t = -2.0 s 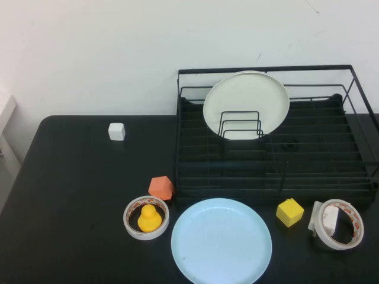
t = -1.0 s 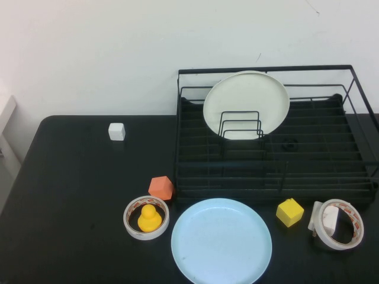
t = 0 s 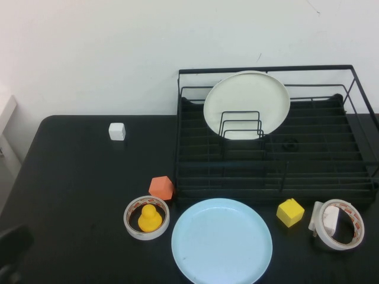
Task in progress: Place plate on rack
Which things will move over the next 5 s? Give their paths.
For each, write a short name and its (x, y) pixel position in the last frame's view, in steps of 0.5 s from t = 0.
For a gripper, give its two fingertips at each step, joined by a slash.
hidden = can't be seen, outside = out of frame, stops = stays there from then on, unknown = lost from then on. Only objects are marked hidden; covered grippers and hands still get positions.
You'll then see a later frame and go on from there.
light blue plate: (221, 242) (221, 242) (221, 242) (221, 242) (224, 243) (229, 245) (240, 245) (285, 247) (302, 244) (303, 201) (296, 124)
robot's left gripper: (27, 233)/(27, 233) (83, 207)/(83, 207) (140, 228)/(161, 234) (165, 247)/(190, 247) (170, 247)/(188, 245) (183, 248)/(184, 248) (160, 239)/(160, 239) (217, 222)/(218, 222) (240, 221)/(240, 221) (215, 193)/(224, 198) (110, 172)/(125, 173)
robot's right gripper: outside outside outside outside outside outside outside outside (351, 235)/(364, 217) (330, 220)/(332, 212) (327, 106)/(330, 99)

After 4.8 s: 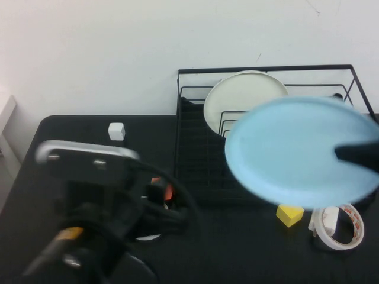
light blue plate: (306, 152) (282, 83) (266, 66) (257, 92) (253, 100) (249, 109) (246, 115) stops
robot's left gripper: (135, 170)/(165, 173) (118, 171)/(119, 171) outside outside outside outside outside (91, 227)/(91, 227) (73, 238)/(73, 239) stops
robot's right gripper: (336, 150)/(341, 142) (305, 63)/(307, 55) (283, 58)/(284, 51) (273, 79)/(275, 73) (263, 77)/(264, 71) (263, 98)/(265, 92) (262, 98)/(270, 80) (320, 11)/(323, 5) outside outside outside

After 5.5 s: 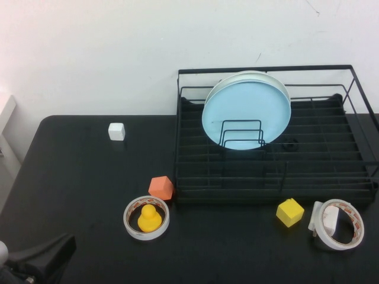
robot's left gripper: (73, 241)/(73, 241) (73, 241)/(73, 241) (73, 241)/(73, 241) (73, 241)/(73, 241) (73, 241)/(73, 241) (76, 242)/(76, 242) (31, 204)/(31, 204) outside outside outside outside

